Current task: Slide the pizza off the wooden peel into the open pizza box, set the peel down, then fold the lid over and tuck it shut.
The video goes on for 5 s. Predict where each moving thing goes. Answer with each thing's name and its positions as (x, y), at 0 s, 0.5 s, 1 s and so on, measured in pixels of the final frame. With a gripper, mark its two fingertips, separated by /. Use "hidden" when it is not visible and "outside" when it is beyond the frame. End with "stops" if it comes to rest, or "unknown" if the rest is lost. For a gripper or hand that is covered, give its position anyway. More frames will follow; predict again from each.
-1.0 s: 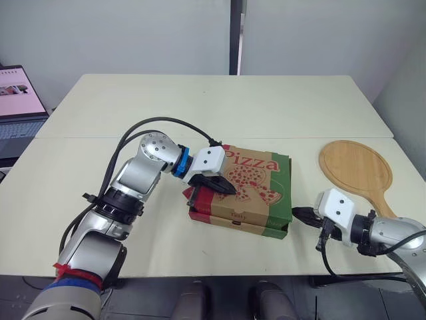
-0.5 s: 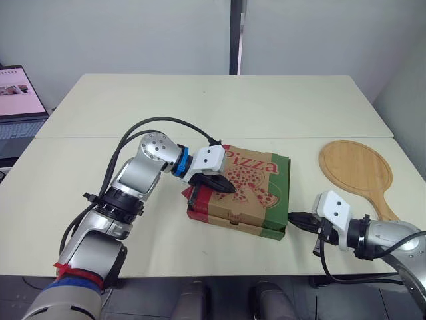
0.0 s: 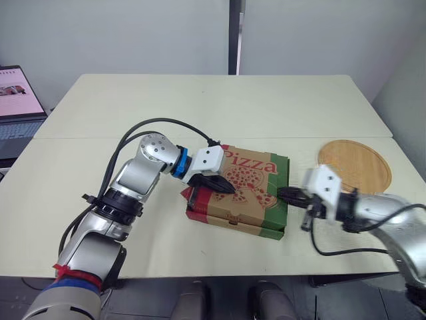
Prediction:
left gripper: (236, 191)/(234, 193) (196, 172)/(194, 174) (185, 172)/(183, 174) (194, 184)/(192, 187) (199, 188)/(197, 192) (200, 191)/(199, 195) (199, 194)/(197, 196) (208, 193)/(207, 195) (216, 202)/(214, 205) (198, 191)/(197, 194) (197, 203)/(196, 207)
right gripper: (276, 191)/(277, 195) (244, 188)/(245, 191) (230, 187)/(232, 190) (229, 189)/(230, 191) (228, 189)/(230, 192) (228, 190)/(229, 192) (228, 193)/(229, 195) (230, 198)/(231, 200) (232, 201)/(234, 203) (270, 182)/(272, 184) (300, 184)/(302, 186)

